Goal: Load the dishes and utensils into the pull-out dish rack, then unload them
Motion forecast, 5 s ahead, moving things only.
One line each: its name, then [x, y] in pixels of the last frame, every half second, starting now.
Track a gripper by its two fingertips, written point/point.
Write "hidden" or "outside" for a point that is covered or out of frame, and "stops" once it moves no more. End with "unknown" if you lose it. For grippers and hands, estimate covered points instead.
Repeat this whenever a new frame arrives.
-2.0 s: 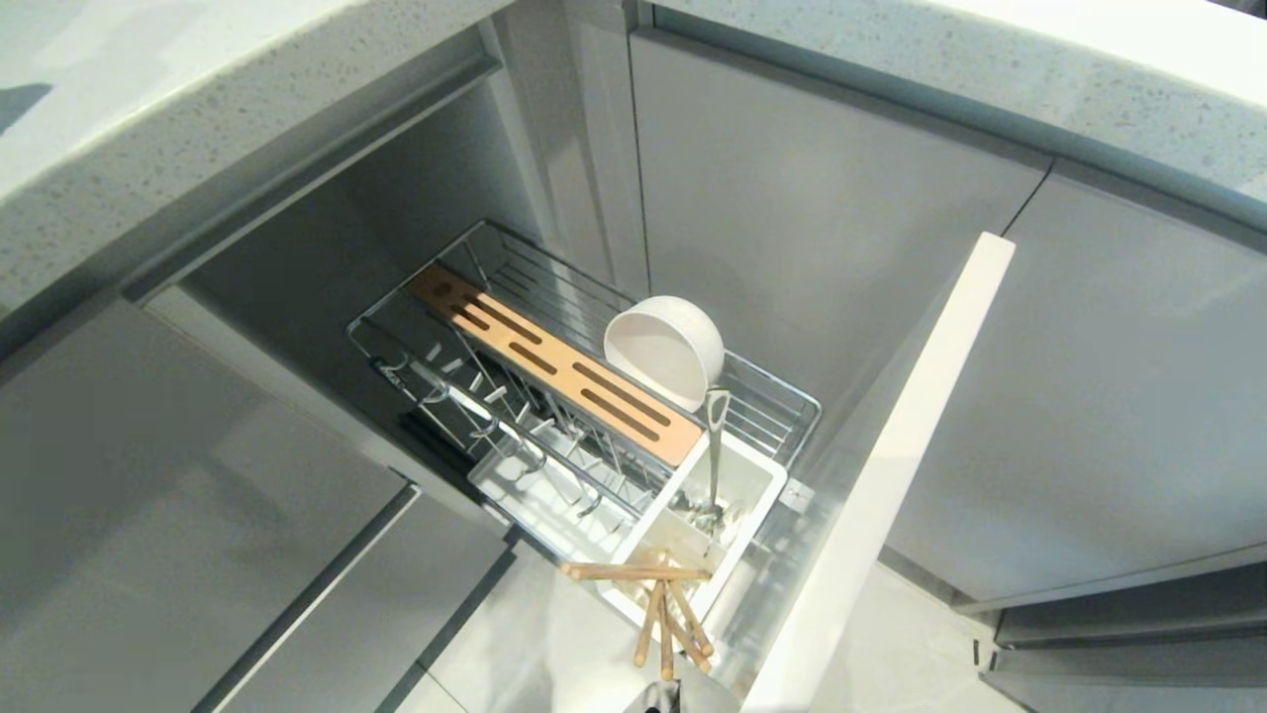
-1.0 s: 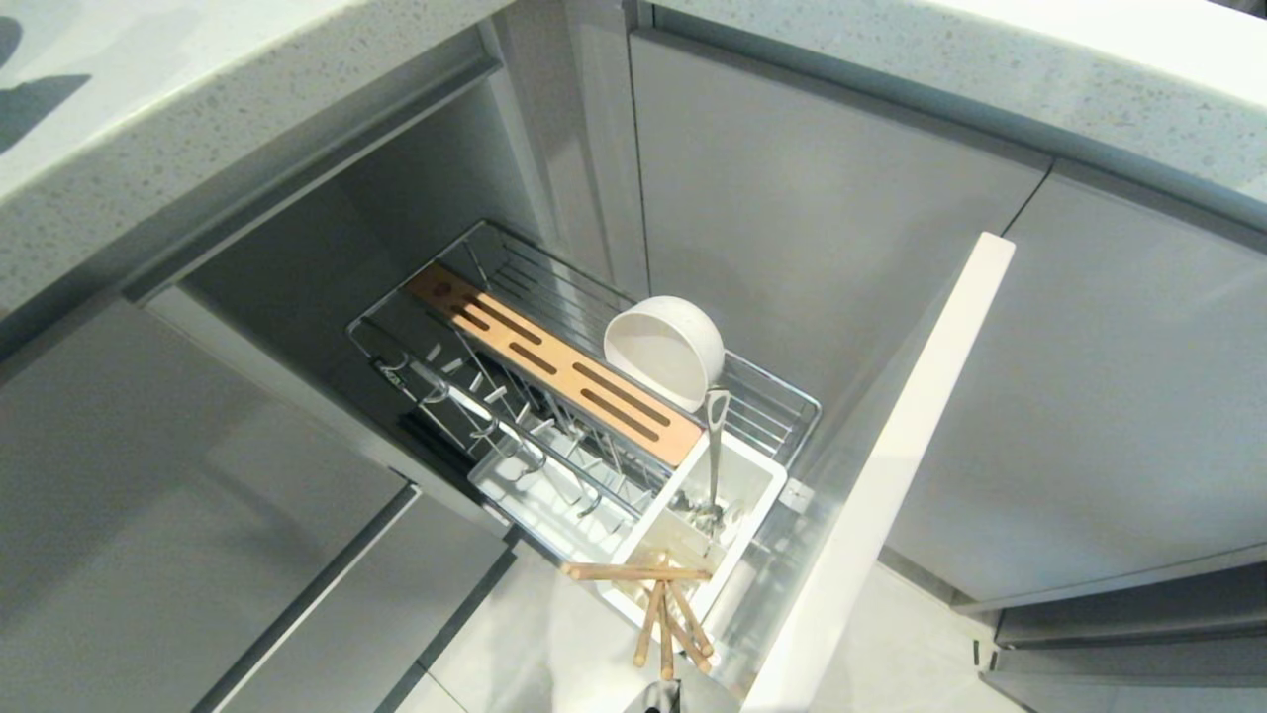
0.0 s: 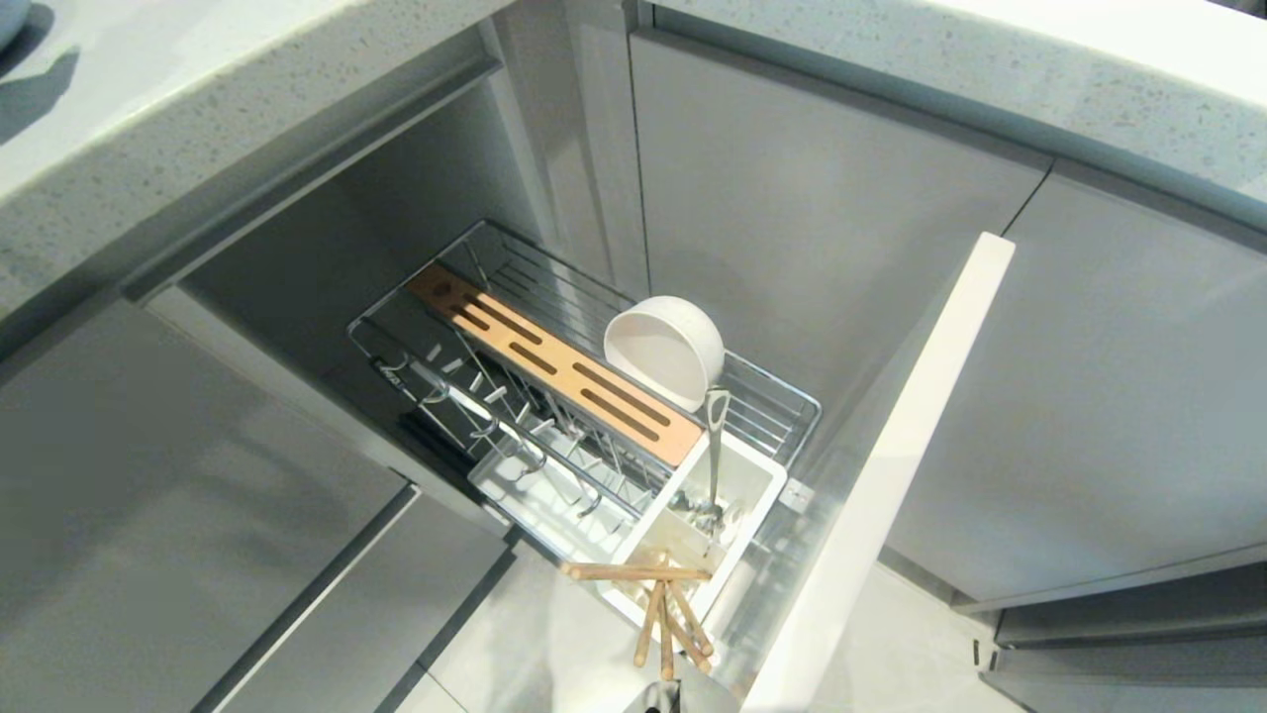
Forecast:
robot's left gripper: outside outside outside outside outside [655, 164]/[657, 163] [673, 339]/[676, 338] [630, 341]/[680, 312] [639, 361]/[726, 307] [652, 360]/[745, 299] [658, 356]/[749, 294]

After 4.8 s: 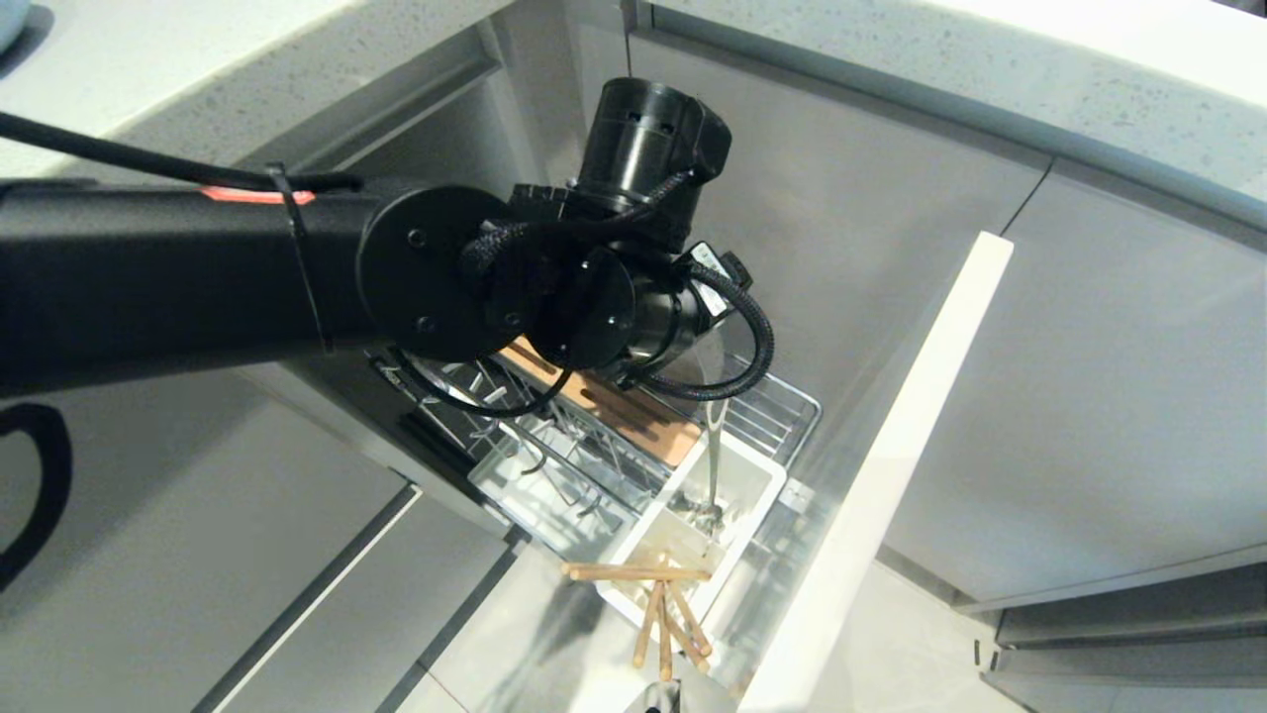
white bowl: [663, 353] [663, 353] [663, 353] [656, 351] [654, 344] [630, 321] [581, 265] [428, 53] [240, 1] hidden hidden
robot's left gripper: [659, 358]/[750, 297] [659, 357]/[750, 297] [669, 352]/[739, 309] [700, 333]/[707, 329] [704, 324]/[711, 320] [693, 274]/[695, 273] [672, 211]/[674, 209] outside outside outside outside

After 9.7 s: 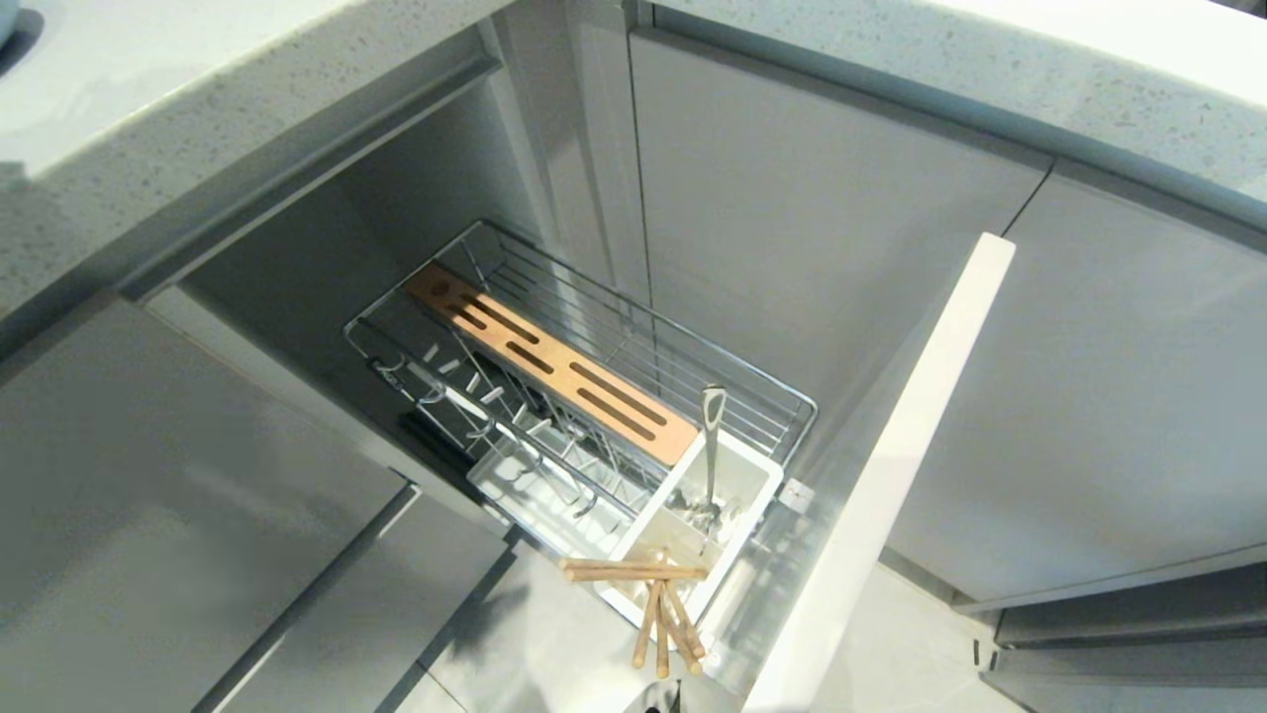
robot's left gripper: outside [466, 224]/[468, 223] [569, 332]/[571, 331] [625, 407]/[650, 410] [638, 379]/[721, 414] [668, 387]/[760, 454] [654, 382]/[737, 464] [684, 382]/[768, 461] [691, 381]/[777, 459] [712, 399]/[753, 436] [735, 417]/[738, 420]

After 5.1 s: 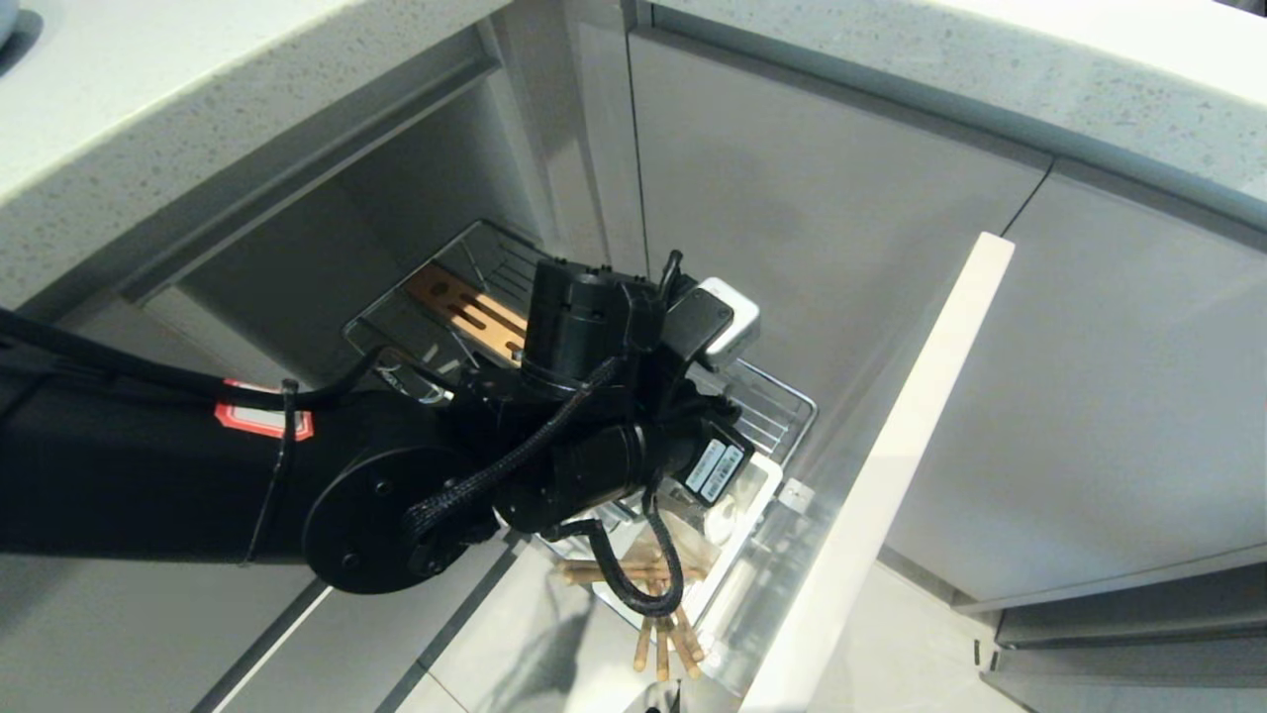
metal fork: [715, 458] [691, 420] [657, 368] [621, 313] [568, 212] [499, 68] [487, 0] hidden hidden hidden hidden
pull-out dish rack: [651, 446] [644, 441] [617, 428] [589, 413] stops
robot's left gripper: [736, 416]/[739, 418] [705, 361]/[707, 362] [657, 295]/[660, 296] [632, 250]/[634, 251] [566, 132]/[569, 132] outside outside stops

